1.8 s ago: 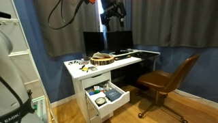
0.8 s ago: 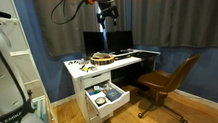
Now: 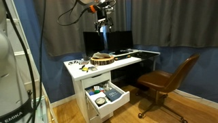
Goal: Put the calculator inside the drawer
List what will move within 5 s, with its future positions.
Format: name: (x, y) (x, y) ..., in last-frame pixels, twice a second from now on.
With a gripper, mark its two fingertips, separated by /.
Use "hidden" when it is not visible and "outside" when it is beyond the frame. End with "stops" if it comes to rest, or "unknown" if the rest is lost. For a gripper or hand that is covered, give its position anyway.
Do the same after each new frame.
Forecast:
gripper: (110, 32)/(101, 35) (111, 31)/(101, 35) (109, 37)/(99, 40) (109, 41)/(102, 46) (113, 45)/(106, 49) (109, 48)/(102, 50) (107, 50)/(100, 52) (102, 55)/(95, 57) (101, 59)/(94, 61) (98, 62)/(91, 64) (99, 65)/(92, 66)

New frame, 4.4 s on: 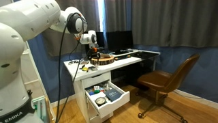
gripper: (98, 62)/(92, 63) (98, 64)/(92, 66) (99, 65)/(92, 66) (98, 66)/(92, 68) (97, 67)/(91, 69) (97, 68)/(91, 70) (98, 68)/(92, 70) (98, 68)/(92, 70) (96, 68)/(91, 70) (94, 67)/(89, 70) (93, 68)/(87, 71)

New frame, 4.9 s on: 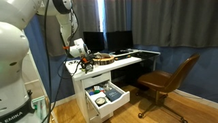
grey calculator: (89, 68) (89, 68) (88, 68) (88, 68) (91, 65) (96, 63) (101, 67) (107, 74) (109, 79) (110, 81) (113, 87)
gripper: (93, 68)/(87, 71) (92, 68)/(87, 71) (92, 68)/(87, 71) (92, 68)/(87, 71) (97, 63)/(91, 66) (101, 61)/(95, 64) (106, 67)/(99, 70) (113, 74)/(106, 78) (113, 80)/(107, 82) (114, 82)/(108, 84) (117, 87)/(111, 90)

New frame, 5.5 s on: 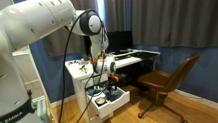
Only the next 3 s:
gripper: (116, 91)/(110, 93) (117, 93)/(111, 96) (118, 94)/(112, 97) (117, 86)/(110, 90) (118, 80)/(109, 81) (114, 78)/(105, 77) (111, 75)/(102, 73)

